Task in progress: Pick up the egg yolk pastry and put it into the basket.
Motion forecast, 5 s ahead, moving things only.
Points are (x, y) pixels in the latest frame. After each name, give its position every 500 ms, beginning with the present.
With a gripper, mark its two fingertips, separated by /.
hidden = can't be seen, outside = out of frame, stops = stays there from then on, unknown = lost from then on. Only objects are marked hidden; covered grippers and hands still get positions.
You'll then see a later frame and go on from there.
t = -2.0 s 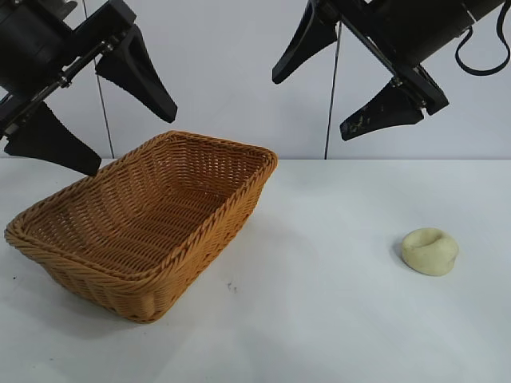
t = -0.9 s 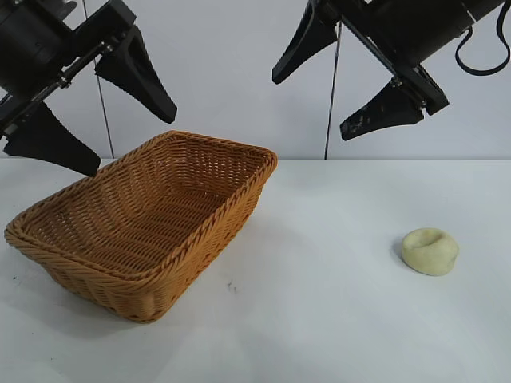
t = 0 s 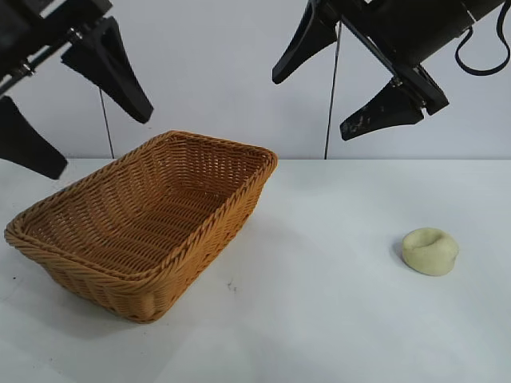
wicker basket: (144, 223) (144, 223) (144, 223) (144, 223) (144, 223) (144, 223) (144, 223) (151, 222) (174, 223) (211, 214) (206, 222)
left gripper: (61, 173)/(147, 119) (2, 187)/(52, 136) (0, 215)/(46, 160) (0, 241)/(70, 181) (0, 273)/(81, 207) (25, 310)/(110, 240) (50, 322)/(123, 253) (75, 299)/(95, 262) (82, 286)/(91, 261) (96, 246)/(112, 237) (90, 234)/(108, 231)

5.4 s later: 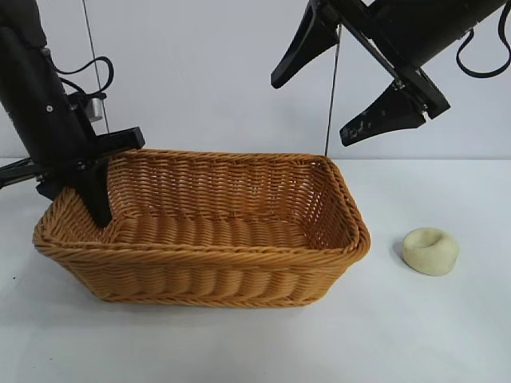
wicker basket: (203, 228) (204, 243) stops
left gripper: (86, 223)/(105, 226) (83, 240)/(118, 243) (69, 232)/(140, 220) (53, 146)/(129, 136) (17, 127)/(67, 120) outside outside outside outside outside outside
right gripper: (274, 85)/(343, 141) (274, 85)/(343, 141) (274, 85)/(343, 141) (274, 85)/(343, 141) (274, 85)/(343, 141) (274, 84)/(343, 140) (275, 84)/(343, 139) (275, 84)/(343, 139) (275, 84)/(343, 139) (275, 85)/(344, 139) (350, 120)/(430, 144)

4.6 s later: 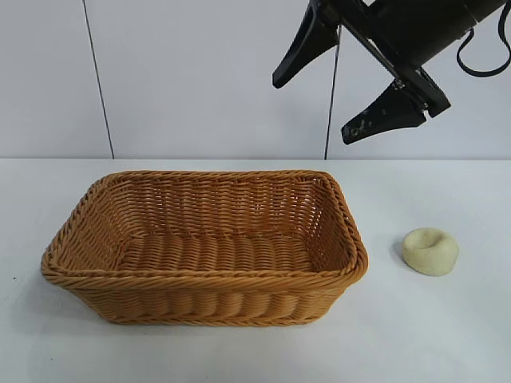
pale yellow egg yolk pastry: (430, 251) (430, 251) (430, 251) (430, 251) (431, 251) (430, 222) (422, 162) (332, 151) (229, 165) (232, 227) (231, 249)
right gripper: (275, 85)/(344, 140) (368, 128)/(452, 145) (418, 156)/(505, 166) (403, 225)/(484, 233) (405, 255)/(463, 261) (420, 230)/(448, 220) (410, 169)/(439, 157) (321, 159)/(348, 144) (219, 175)/(246, 162) (217, 235)/(248, 224) (215, 234)/(286, 215)

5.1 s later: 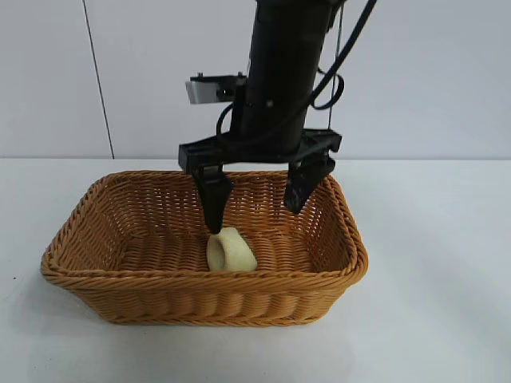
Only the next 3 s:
right gripper: (215, 232)/(293, 211) (225, 134)/(304, 120) (350, 113)/(426, 105) (425, 121)/(498, 114) (497, 191)/(509, 186) outside outside

